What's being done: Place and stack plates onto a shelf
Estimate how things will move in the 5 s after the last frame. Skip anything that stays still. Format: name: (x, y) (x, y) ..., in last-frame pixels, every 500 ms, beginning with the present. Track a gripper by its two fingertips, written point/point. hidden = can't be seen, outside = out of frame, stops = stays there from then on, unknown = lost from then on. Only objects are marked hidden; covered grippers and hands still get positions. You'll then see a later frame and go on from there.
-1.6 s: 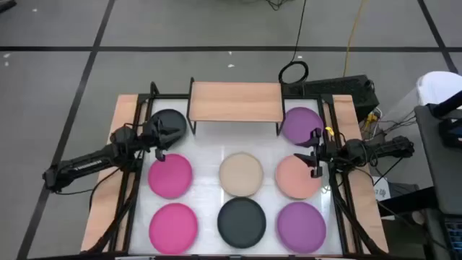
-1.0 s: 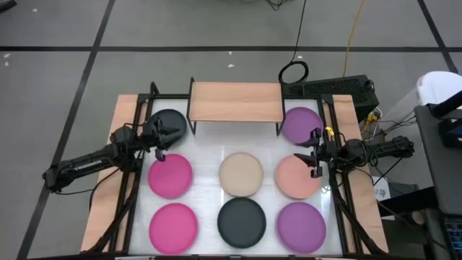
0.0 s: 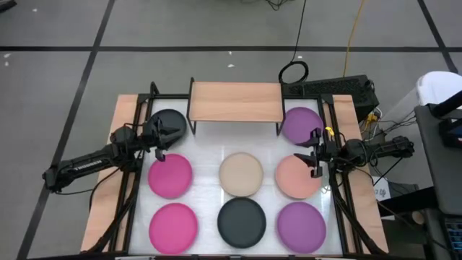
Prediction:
robot's right gripper: (292, 156)/(292, 148) (292, 156)/(292, 148) (292, 156)/(292, 148) (292, 156)/(292, 148) (299, 150)/(299, 142) (294, 150)/(294, 141) (280, 154)/(282, 146) (293, 145)/(296, 139) stops

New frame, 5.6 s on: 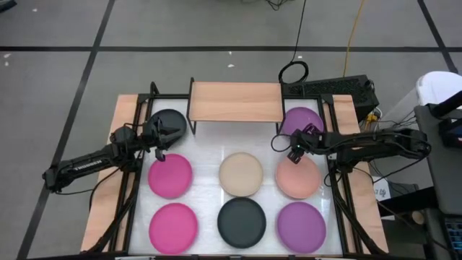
purple plate: (302, 126) (303, 126) (305, 116) (303, 104) (286, 103) (270, 102) (260, 101) stops
robot's left gripper: (181, 130)/(182, 137) (181, 130)/(182, 137) (181, 130)/(182, 137) (181, 130)/(182, 137) (181, 130)/(182, 137) (181, 130)/(182, 137) (181, 130)/(182, 137) (181, 130)/(182, 137) (181, 130)/(182, 137) (178, 127)/(178, 133) (174, 121)/(175, 128)
robot's right gripper: (293, 145)/(298, 140) (294, 142)/(295, 142) (292, 136)/(292, 136) (292, 113)/(292, 113) (268, 103)/(268, 103) (252, 119)/(252, 119) (251, 120)/(251, 117) (252, 119)/(254, 113) (264, 149)/(264, 143) (267, 177)/(266, 171) (269, 181)/(268, 174)

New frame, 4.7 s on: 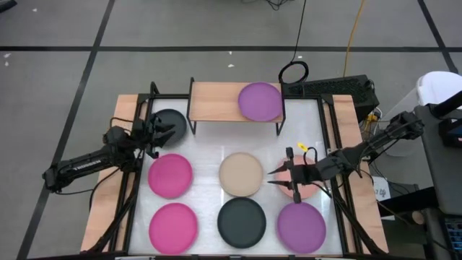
dark gray plate: (167, 128) (167, 128) (167, 128) (167, 128) (167, 128) (167, 127) (166, 123) (165, 106) (189, 86) (235, 82) (257, 91)
robot's left gripper: (175, 126)/(175, 132) (176, 124)/(177, 130) (168, 137)/(171, 142) (166, 142)/(169, 147) (173, 140)/(176, 145) (171, 140)/(174, 144) (171, 141)/(172, 141) (165, 125)/(165, 125) (193, 97)/(193, 97) (242, 107)/(242, 107) (251, 113)/(250, 113)
robot's right gripper: (268, 180)/(267, 174) (269, 181)/(268, 174) (269, 181)/(268, 174) (269, 181)/(268, 174) (269, 181)/(268, 174) (269, 181)/(268, 174) (269, 181)/(268, 174) (269, 181)/(268, 174) (272, 174)/(272, 167) (287, 162)/(287, 154) (290, 160)/(290, 152)

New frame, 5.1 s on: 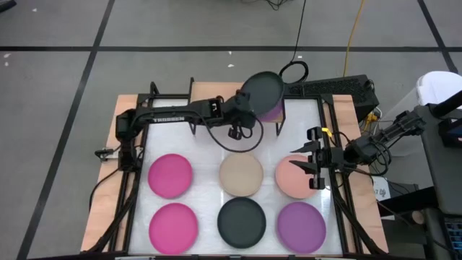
robot's left gripper: (251, 112)/(251, 113) (251, 112)/(251, 113) (251, 107)/(250, 113) (233, 105)/(234, 114) (204, 126)/(205, 135) (204, 140)/(205, 148) stops
robot's right gripper: (290, 160)/(290, 152) (290, 160)/(290, 152) (290, 160)/(290, 152) (289, 161)/(289, 153) (287, 162)/(287, 155) (282, 154)/(282, 147) (271, 167)/(271, 161) (279, 187)/(280, 182) (278, 190)/(279, 185) stops

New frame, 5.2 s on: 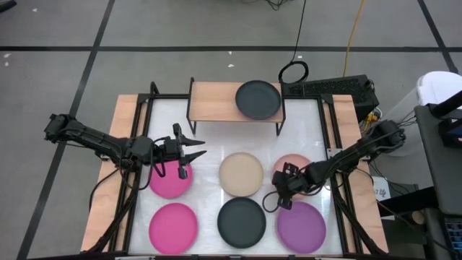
peach plate: (294, 176) (285, 166) (274, 167) (263, 134) (259, 119) (254, 103) (259, 98) stops
robot's left gripper: (206, 143)/(207, 150) (206, 143)/(207, 150) (206, 143)/(207, 150) (206, 142)/(207, 150) (206, 141)/(207, 149) (206, 141)/(207, 149) (206, 141)/(207, 149) (207, 147)/(209, 154) (193, 163)/(195, 169) (188, 169)/(192, 173) (188, 171)/(193, 175)
robot's right gripper: (277, 191)/(278, 186) (278, 187)/(278, 187) (275, 182)/(275, 182) (266, 155)/(266, 155) (253, 120)/(253, 120) (251, 118)/(251, 117) (254, 116)/(256, 113) (259, 132)/(260, 129) (257, 157)/(257, 153) stops

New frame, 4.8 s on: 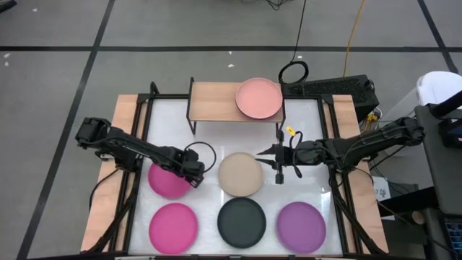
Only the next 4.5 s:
hot pink plate: (170, 176) (174, 176) (174, 176) (174, 176) (174, 176) (172, 174) (182, 167) (207, 146) (235, 121) (263, 96)
robot's left gripper: (187, 170)/(191, 174) (192, 169)/(196, 173) (192, 168)/(196, 172) (190, 171)/(195, 175) (195, 172)/(200, 176) (191, 173)/(195, 177) (188, 183)/(188, 183) (212, 157)/(212, 157) (243, 116)/(243, 116) (251, 108)/(249, 111)
robot's right gripper: (256, 158)/(256, 155) (256, 158)/(256, 155) (256, 158)/(256, 155) (257, 156)/(257, 152) (257, 156)/(257, 152) (257, 156)/(257, 152) (256, 155)/(257, 152) (272, 147)/(272, 143) (284, 144)/(285, 140) (284, 145)/(284, 141)

